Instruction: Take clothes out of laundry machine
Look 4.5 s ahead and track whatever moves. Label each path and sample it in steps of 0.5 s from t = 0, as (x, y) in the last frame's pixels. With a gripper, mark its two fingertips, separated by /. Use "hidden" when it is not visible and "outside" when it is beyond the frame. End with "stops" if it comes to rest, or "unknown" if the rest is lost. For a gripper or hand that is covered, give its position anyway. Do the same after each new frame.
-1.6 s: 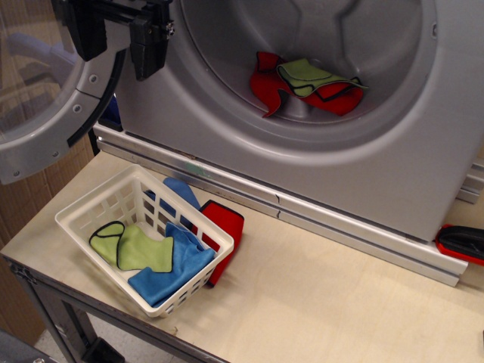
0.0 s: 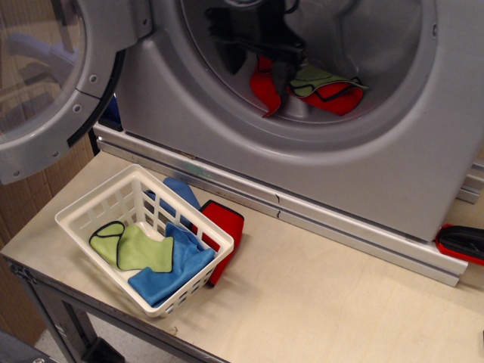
red cloth with black trim: (302, 87) (302, 89) (296, 95) (261, 100) (222, 121) (177, 172) (130, 230) (123, 225) (124, 238) (127, 246)
green cloth with black trim: (314, 77) (313, 80) (319, 87) (288, 95) (255, 117) (217, 164) (170, 216) (161, 209) (161, 222) (159, 229)
black robot gripper: (234, 73)/(282, 92) (263, 79)/(306, 97) (269, 92)/(306, 108) (245, 98)/(267, 108) (215, 120)/(231, 125) (175, 168)/(195, 171) (125, 226)/(143, 226) (117, 222)/(134, 224) (118, 235)/(135, 238) (113, 237)/(150, 243)

